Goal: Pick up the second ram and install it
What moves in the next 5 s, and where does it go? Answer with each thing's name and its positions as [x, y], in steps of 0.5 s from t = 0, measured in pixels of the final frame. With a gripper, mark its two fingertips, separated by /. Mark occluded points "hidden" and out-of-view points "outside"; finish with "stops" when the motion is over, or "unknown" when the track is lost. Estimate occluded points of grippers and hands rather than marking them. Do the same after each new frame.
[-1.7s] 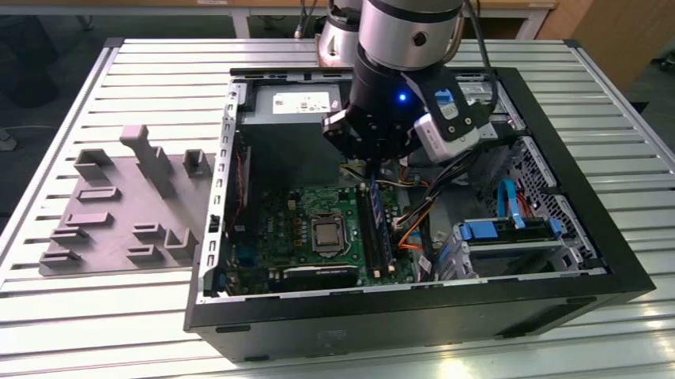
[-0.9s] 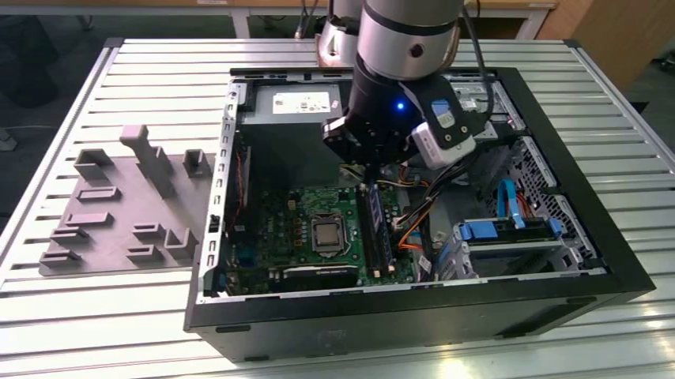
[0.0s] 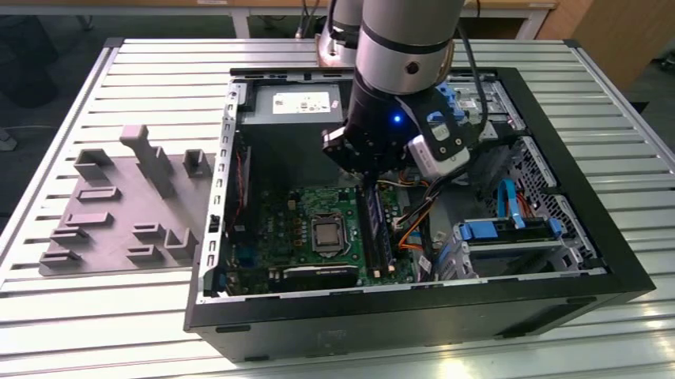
RAM stick: [372, 200] [372, 203] [371, 206] [371, 207] [371, 207] [371, 210] [370, 212] [370, 214] stops
gripper: [368, 188]/[365, 188] [368, 190]/[365, 191] [367, 193]/[364, 193] [368, 195]/[365, 195] [368, 196]/[365, 196] [368, 196]/[365, 196] [368, 200]/[365, 200] [367, 203]/[364, 203] [367, 205]/[364, 205] stops

